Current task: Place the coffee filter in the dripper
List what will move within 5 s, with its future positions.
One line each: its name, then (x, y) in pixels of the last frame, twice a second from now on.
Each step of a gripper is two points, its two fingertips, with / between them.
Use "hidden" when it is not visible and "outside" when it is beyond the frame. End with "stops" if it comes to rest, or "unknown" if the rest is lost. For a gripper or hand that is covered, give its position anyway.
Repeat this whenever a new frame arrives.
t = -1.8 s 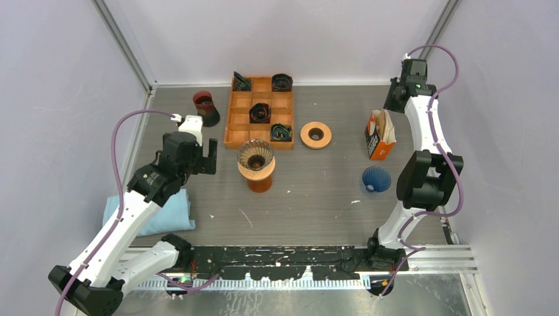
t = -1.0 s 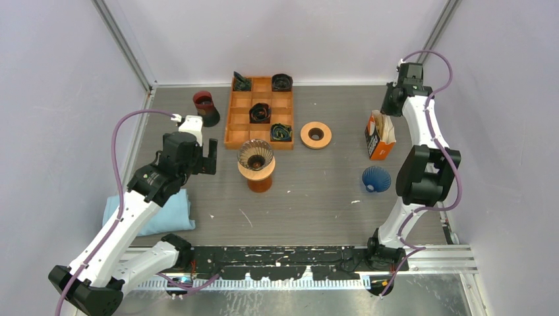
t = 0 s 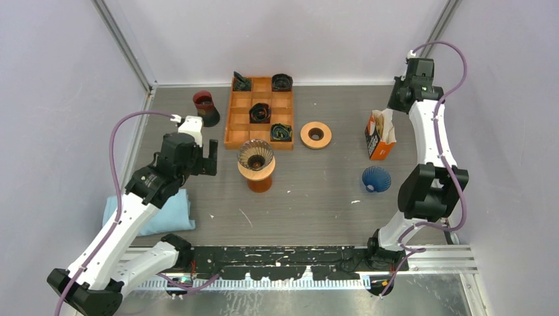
white paper coffee filter: (386, 123) (389, 115) (358, 114) (315, 120) (288, 124) (275, 127) (270, 129) (268, 131) (264, 128) (260, 123) (259, 121)
robot's left gripper: (185, 156)/(214, 159) (193, 152)/(221, 157) (213, 147)/(238, 153) (233, 142)/(254, 146) (245, 127)/(261, 125) (257, 122)/(265, 119) (261, 125)/(263, 124) (258, 125)/(258, 125) (254, 124)/(254, 124) (249, 121)/(249, 121) (248, 119)/(248, 119)
robot's right gripper: (394, 106)/(394, 106) (399, 97)/(399, 97) (366, 99)/(366, 99) (320, 106)/(320, 106) (298, 107)/(298, 107) (288, 109)/(288, 109) (285, 110)/(285, 110) (284, 111)/(285, 111) (286, 111)/(290, 111) (287, 116)/(293, 116) (282, 119)/(288, 119)

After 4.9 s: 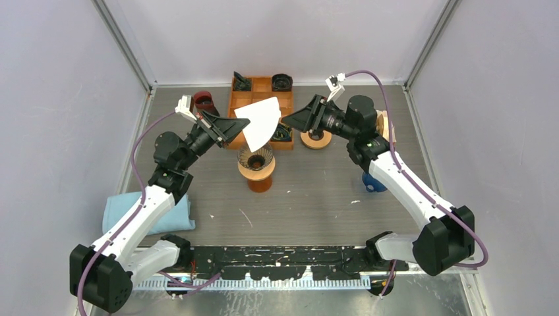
white paper coffee filter: (259, 121) (259, 121) (259, 121) (259, 121) (259, 121) (270, 121) (294, 116) (296, 128) (293, 135) (290, 141) (286, 146)
robot's left gripper: (248, 119)/(248, 119) (248, 120)/(248, 119) (248, 120)/(248, 120) (249, 120)/(249, 120) (248, 122)/(248, 121) (244, 132)/(246, 124) (249, 137)/(260, 131) (261, 146)/(279, 144) (272, 151)/(292, 152) (271, 147)/(293, 148) (263, 144)/(284, 145)
robot's right gripper: (282, 119)/(288, 120) (281, 115)/(286, 115) (280, 114)/(284, 114) (267, 121)/(270, 121) (265, 121)/(265, 121) (275, 121)/(275, 121) (299, 117)/(299, 117) (300, 129)/(300, 128) (296, 135)/(297, 135) (293, 138)/(294, 137) (293, 139)/(294, 139)

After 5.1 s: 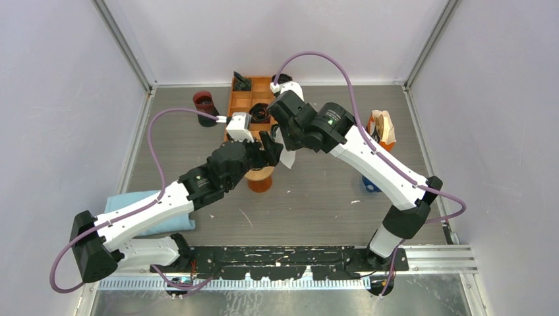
white paper coffee filter: (285, 147) (280, 148) (277, 148) (274, 147) (272, 145) (268, 142) (258, 143) (256, 144) (257, 147) stops
robot's left gripper: (262, 144)/(282, 145) (261, 143)/(275, 144) (263, 145)/(270, 146) (261, 144)/(266, 145) (257, 145)/(260, 145) (252, 143)/(253, 143) (239, 147)/(240, 147) (239, 149)/(240, 149) (239, 151)/(243, 150) (232, 152)/(248, 152) (230, 150)/(254, 150)
robot's right gripper: (293, 140)/(293, 139) (290, 142)/(290, 142) (288, 143)/(288, 143) (291, 144)/(291, 144) (292, 146)/(292, 146) (286, 145)/(286, 144) (272, 144)/(273, 144) (271, 147)/(271, 147) (270, 148)/(272, 147) stops

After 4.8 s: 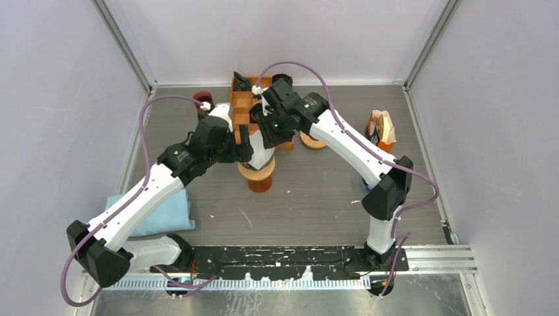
robot's right gripper: (265, 147)/(273, 144) (266, 151)/(274, 147) (266, 153)/(275, 149) (265, 156)/(274, 151) (264, 156)/(275, 151) (264, 156)/(274, 151) (264, 157)/(274, 152) (263, 158)/(275, 152) (260, 156)/(273, 149) (263, 161)/(276, 155) (263, 161)/(276, 155)

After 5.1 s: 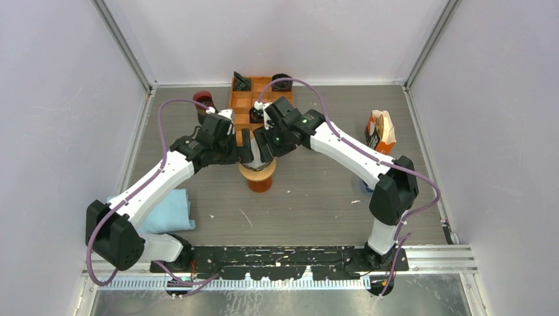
robot's left gripper: (227, 159)/(252, 157) (227, 159)/(252, 157) (227, 156)/(252, 154) (219, 151)/(244, 149) (202, 159)/(225, 151) (191, 145)/(210, 130) (189, 115)/(205, 102) (193, 108)/(203, 101) (198, 109)/(203, 106) (198, 114)/(200, 113) (190, 115)/(192, 115)
robot's right gripper: (262, 160)/(277, 154) (261, 157)/(276, 150) (260, 153)/(276, 146) (267, 151)/(285, 142) (282, 162)/(301, 153) (290, 164)/(310, 154) (294, 164)/(316, 151) (291, 164)/(314, 151) (292, 163)/(314, 151) (286, 167)/(307, 153) (280, 174)/(299, 159)

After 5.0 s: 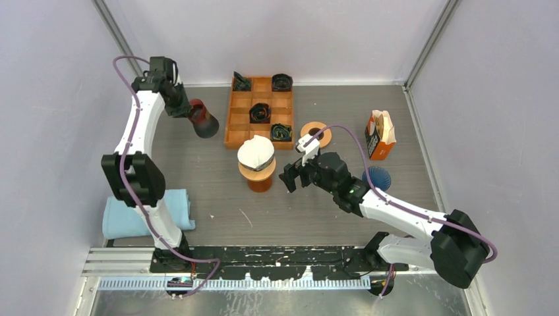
white paper coffee filter: (255, 152) (255, 152) (255, 152) (255, 151) (250, 149) (242, 145) (235, 141) stops
glass dripper on orange stand: (257, 165) (257, 165) (257, 165) (256, 164) (251, 162) (244, 158) (238, 155) stops
dark carafe with red rim: (203, 119) (208, 153) (210, 167) (211, 172) (213, 175) (216, 178) (220, 183) (239, 196) (264, 194) (281, 194) (288, 194)
robot's left gripper: (190, 116)/(191, 115) (197, 151)/(199, 150) (193, 165)/(196, 164) (197, 167)/(199, 166) (198, 168)/(200, 167) (197, 170)/(199, 170) (206, 178)/(208, 178) (227, 190)/(229, 191) (255, 184)/(257, 185) (276, 179)/(278, 181) (288, 181)/(290, 182)
robot's right gripper: (280, 175)/(299, 160) (284, 177)/(303, 163) (276, 181)/(293, 168) (269, 178)/(285, 167) (264, 176)/(278, 167) (252, 169)/(266, 161) (256, 169)/(271, 160) (274, 164)/(294, 155) (303, 156)/(328, 152) (325, 158)/(352, 160) (331, 159)/(359, 162)

